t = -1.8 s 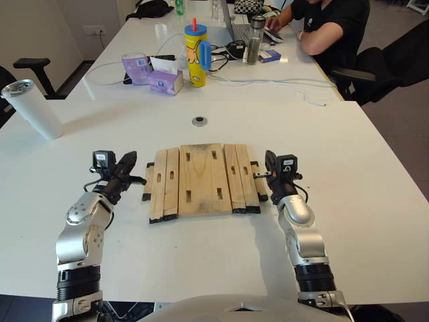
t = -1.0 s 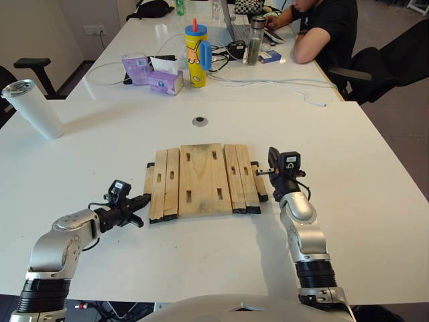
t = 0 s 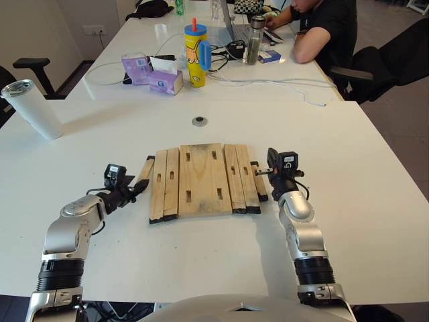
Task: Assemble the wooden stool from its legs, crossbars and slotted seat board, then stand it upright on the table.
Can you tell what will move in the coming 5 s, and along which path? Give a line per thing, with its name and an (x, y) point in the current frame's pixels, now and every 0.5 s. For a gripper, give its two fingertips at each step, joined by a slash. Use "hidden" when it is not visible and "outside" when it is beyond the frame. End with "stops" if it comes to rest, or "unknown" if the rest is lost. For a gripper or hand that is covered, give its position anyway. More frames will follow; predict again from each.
short wooden crossbar with black ends: (145, 174) (143, 173) (151, 144) (184, 128) (206, 134) (212, 140) (226, 136) (247, 153) (254, 150) (255, 147) (252, 150)
left gripper: (135, 176)/(149, 180) (136, 179)/(145, 182) (143, 155)/(151, 158) (170, 141)/(179, 148) (189, 146)/(198, 155) (195, 150)/(204, 159) (186, 148)/(199, 161) (153, 137)/(170, 144) (146, 135)/(163, 140) stops
right gripper: (269, 148)/(271, 148) (269, 144)/(272, 145) (245, 138)/(250, 138) (224, 125)/(230, 126) (219, 120)/(223, 123) (214, 121)/(219, 127) (229, 120)/(234, 124) (249, 139)/(255, 141) (256, 137)/(262, 140) (258, 134)/(263, 136) (254, 136)/(260, 139)

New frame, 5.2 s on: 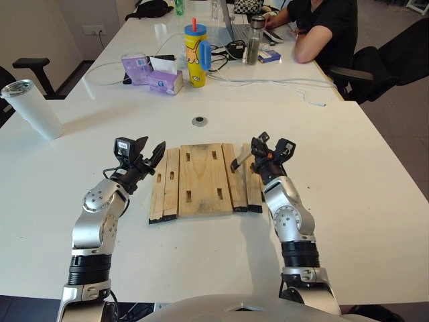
slotted wooden leg with black tip: (235, 176) (235, 176) (235, 176) (236, 175) (242, 173) (246, 173) stops
slotted wooden leg with black tip: (252, 177) (252, 177) (253, 177) (254, 177) (264, 178) (268, 179) stops
short wooden crossbar with black ends: (263, 181) (263, 181) hidden hidden hidden (282, 183) stops
left gripper: (148, 136)/(166, 141) (148, 136)/(166, 141) (148, 137)/(166, 141) (148, 137)/(166, 141) (149, 137)/(166, 141) (149, 136)/(167, 141) (149, 136)/(167, 141) (149, 137)/(167, 142) (152, 138)/(169, 143) (151, 135)/(169, 140) (143, 145)/(161, 146)
right gripper: (253, 138)/(258, 140) (250, 137)/(256, 139) (248, 137)/(254, 139) (246, 137)/(252, 139) (244, 141)/(254, 141) (244, 146)/(258, 145) (247, 119)/(265, 118) (253, 63)/(271, 60) (249, 101)/(267, 100) (297, 43)/(316, 42) (257, 154)/(270, 151)

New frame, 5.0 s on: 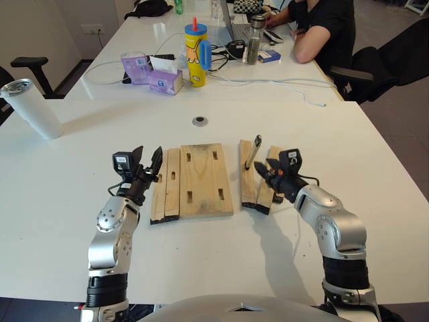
short wooden crossbar with black ends: (253, 152) (253, 152) (254, 152) (256, 150) (256, 150) (252, 150) (249, 142) (237, 127) (230, 127) (222, 127) (220, 126)
slotted wooden leg with black tip: (247, 173) (247, 173) (248, 173) (251, 172) (252, 172) (251, 170) (246, 161) (229, 141) (219, 139) (208, 137) (204, 137)
slotted wooden leg with black tip: (269, 179) (269, 179) (274, 180) (276, 180) stops
short wooden crossbar with black ends: (282, 183) (282, 183) (286, 183) (288, 183) (289, 183) (294, 184) (294, 184) hidden hidden hidden hidden
left gripper: (143, 146)/(161, 146) (146, 146)/(164, 147) (146, 143)/(164, 143) (147, 140)/(165, 139) (147, 138)/(165, 137) (148, 138)/(166, 137) (156, 134)/(171, 133) (179, 123)/(182, 120) (180, 116)/(184, 112) (181, 108)/(185, 103) (180, 107)/(184, 103)
right gripper: (254, 162)/(267, 158) (241, 174)/(260, 170) (234, 174)/(255, 169) (241, 172)/(255, 167) (241, 170)/(255, 166) (242, 168)/(254, 163) (238, 160)/(250, 155) (223, 144)/(237, 137) (214, 144)/(230, 137) (205, 144)/(222, 136) (200, 145)/(220, 136)

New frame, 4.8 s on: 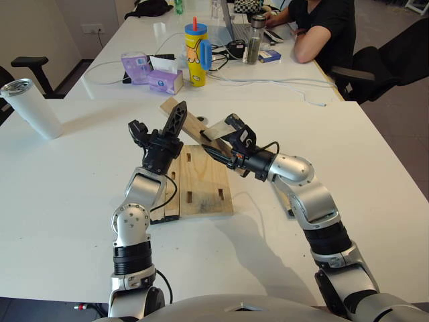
short wooden crossbar with black ends: (220, 127) (220, 125) (217, 123) (184, 111) (164, 103) (166, 114) (167, 126) (168, 136) (168, 138) (184, 142) (197, 152)
slotted wooden leg with black tip: (204, 137) (204, 138) (200, 138) (174, 130) (156, 123) (155, 132) (153, 140) (151, 147) (147, 146) (154, 144) (163, 143)
slotted wooden seat board: (204, 178) (204, 178) (204, 178) (204, 178) (204, 178) (205, 173) (205, 167) (205, 163) stops
left gripper: (181, 105)/(185, 101) (178, 108)/(182, 104) (173, 111)/(176, 107) (141, 109)/(143, 103) (121, 104)/(123, 99) (122, 112)/(125, 108) (124, 121)/(126, 116) (125, 127)/(128, 122) (123, 125)/(127, 121) (133, 123)/(140, 119) (154, 133)/(165, 130)
right gripper: (202, 144)/(220, 136) (198, 147)/(219, 135) (197, 148)/(218, 132) (220, 178)/(227, 156) (224, 213)/(224, 191) (217, 207)/(220, 187) (211, 200)/(217, 182) (206, 195)/(214, 178) stops

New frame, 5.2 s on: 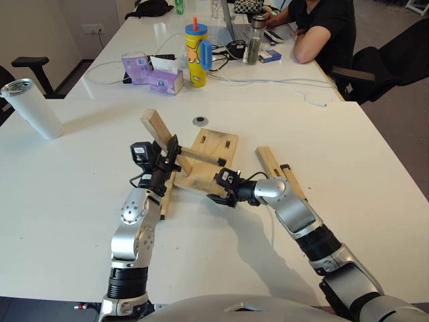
short wooden crossbar with black ends: (202, 156) (196, 161) (196, 161) (197, 160) (198, 160) (200, 146) (207, 80) (190, 57) (178, 57) (171, 56) (164, 54)
left gripper: (163, 136)/(176, 135) (137, 96)/(153, 93) (128, 85)/(145, 82) (129, 83)/(146, 81) (131, 82)/(148, 79) (132, 74)/(149, 72) (131, 42)/(148, 38) (161, 46)/(179, 43) (163, 49)/(178, 45) (155, 46)/(166, 42) (144, 44)/(152, 39)
right gripper: (206, 195)/(214, 178) (206, 195)/(214, 178) (209, 184)/(218, 166) (206, 179)/(215, 164) (203, 174)/(212, 162) (202, 158)/(211, 149) (207, 98)/(219, 87) (191, 78)/(204, 64) (181, 81)/(193, 65) (182, 80)/(193, 63) (192, 73)/(200, 57)

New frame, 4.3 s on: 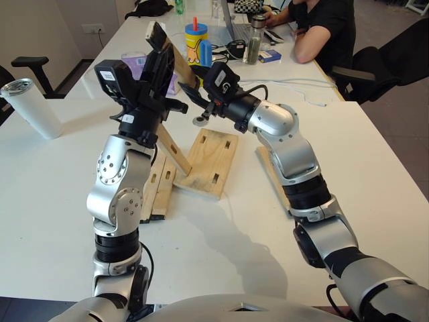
short wooden crossbar with black ends: (174, 56) (167, 54) (159, 52) (151, 50) (157, 49) (160, 50) (162, 51) (184, 50) (199, 76) (200, 123) (200, 151)
left gripper: (160, 47)/(172, 43) (149, 45)/(158, 40) (138, 43)/(143, 37) (127, 41)/(129, 34) (130, 39)/(133, 32) (133, 41)/(137, 33) (136, 43)/(139, 35) (139, 53)/(143, 45) (141, 69)/(145, 62) (140, 85)/(144, 79) (140, 95)/(143, 90)
right gripper: (178, 82)/(190, 66) (188, 76)/(198, 60) (198, 69)/(205, 54) (208, 62)/(212, 48) (196, 66)/(194, 56) (195, 73)/(193, 60) (196, 74)/(193, 62) (211, 67)/(208, 58) (219, 88)/(217, 81) (215, 129)/(216, 123) (212, 154)/(214, 147)

